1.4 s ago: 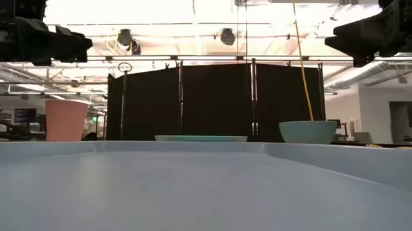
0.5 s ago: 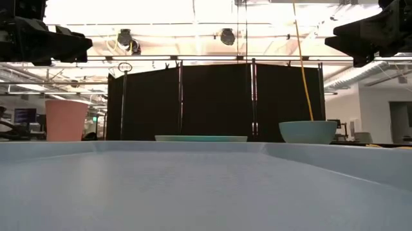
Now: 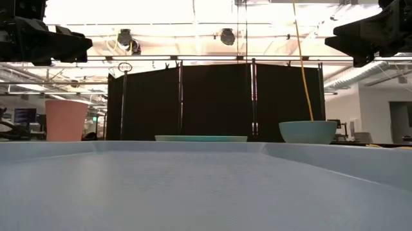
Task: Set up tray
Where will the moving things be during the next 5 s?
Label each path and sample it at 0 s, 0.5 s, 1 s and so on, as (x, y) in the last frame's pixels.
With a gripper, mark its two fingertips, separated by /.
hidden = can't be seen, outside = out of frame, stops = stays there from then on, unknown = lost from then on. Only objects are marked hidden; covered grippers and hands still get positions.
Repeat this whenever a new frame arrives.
robot's left gripper: (91, 42)/(80, 41) (91, 42)/(80, 41) (91, 42)/(80, 41) (94, 43)/(84, 43) (98, 43)/(89, 41) (100, 39)/(91, 31) (100, 39)/(92, 32) (101, 40)/(93, 33) (101, 46)/(93, 38) (101, 48)/(93, 41) (101, 49)/(93, 42)
robot's right gripper: (340, 39)/(332, 48) (340, 39)/(332, 48) (340, 39)/(332, 48) (337, 13)/(331, 31) (333, 39)/(328, 53) (331, 46)/(323, 56) (278, 79)/(274, 81) (240, 99)/(237, 96) (239, 127)/(235, 123) (240, 138)/(236, 132) (238, 139)/(235, 135)

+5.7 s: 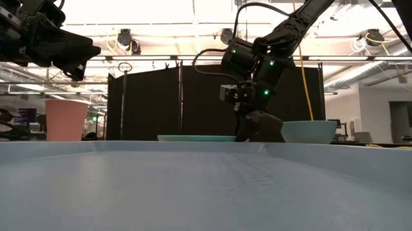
teal plate: (203, 141) (208, 126) (213, 112) (202, 107) (186, 104) (166, 113) (149, 121) (144, 128) (142, 148) stops
robot's right gripper: (236, 142)/(234, 140) (237, 137)/(237, 136) (230, 112)/(230, 112) (225, 92)/(225, 92) (220, 93)/(220, 93) (217, 121)/(217, 121) (214, 118)/(214, 118) (214, 126)/(214, 126) (219, 162)/(218, 161) (219, 163)/(217, 162) (213, 137)/(211, 137)

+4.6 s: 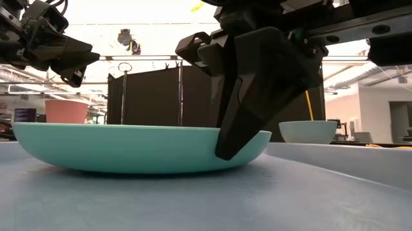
robot's right gripper: (219, 163)/(216, 162) (214, 137)/(210, 136) (222, 128)/(199, 126) (207, 99)/(186, 103) (203, 96)/(183, 100) (200, 96)/(182, 101) (201, 127)/(184, 128) (207, 128)/(190, 132) (194, 117)/(179, 122) (187, 78)/(172, 91) (163, 32)/(157, 45)

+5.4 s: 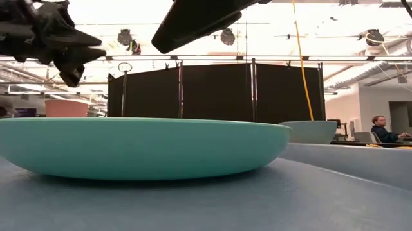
pink cup: (66, 122) (66, 122) (66, 122) (66, 122) (66, 122) (66, 122) (66, 122) (66, 122) (72, 115) (104, 81) (146, 46)
robot's left gripper: (107, 52)/(103, 43) (98, 62)/(99, 55) (88, 82)/(92, 78) (73, 94)/(81, 92) (75, 97)/(82, 96) (76, 105)/(82, 106) (75, 108)/(81, 110) (78, 109)/(78, 109) (80, 105)/(80, 105) (110, 58)/(110, 58) (146, 23)/(146, 23)
robot's right gripper: (159, 24)/(153, 38) (176, 77)/(175, 77) (201, 104)/(196, 100) (223, 83)/(214, 81) (220, 82)/(212, 80) (217, 77)/(209, 76) (216, 77)/(208, 76) (215, 75)/(207, 74) (222, 34)/(219, 35) (280, 3)/(276, 9) outside/(300, 7)

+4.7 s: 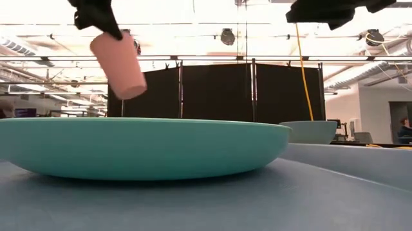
pink cup: (118, 65) (164, 33) (216, 9) (269, 3) (302, 19) (317, 50) (332, 80) (337, 87) (341, 87) (349, 90) (352, 94)
robot's left gripper: (125, 40)/(125, 40) outside outside outside outside outside outside outside outside outside outside
robot's right gripper: (293, 1)/(289, 10) (307, 3)/(302, 13) (307, 2)/(302, 12) (307, 1)/(301, 11) (307, 3)/(302, 13) (310, 11)/(305, 20) (310, 11)/(305, 20) (310, 11)/(305, 20) (310, 11)/(305, 20) (311, 11)/(305, 20) (311, 15)/(306, 24)

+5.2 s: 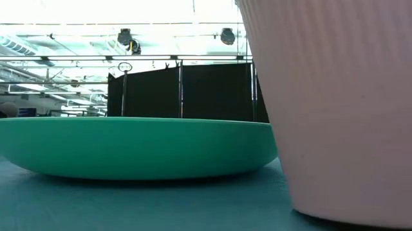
robot's right gripper: (311, 15)/(306, 24) (311, 15)/(306, 24) (311, 15)/(306, 24) (311, 15)/(306, 24) (311, 15)/(306, 24) (315, 11)/(308, 22) (313, 15)/(307, 25) (300, 35)/(296, 46) (295, 70)/(299, 77) (362, 99)/(373, 99) outside

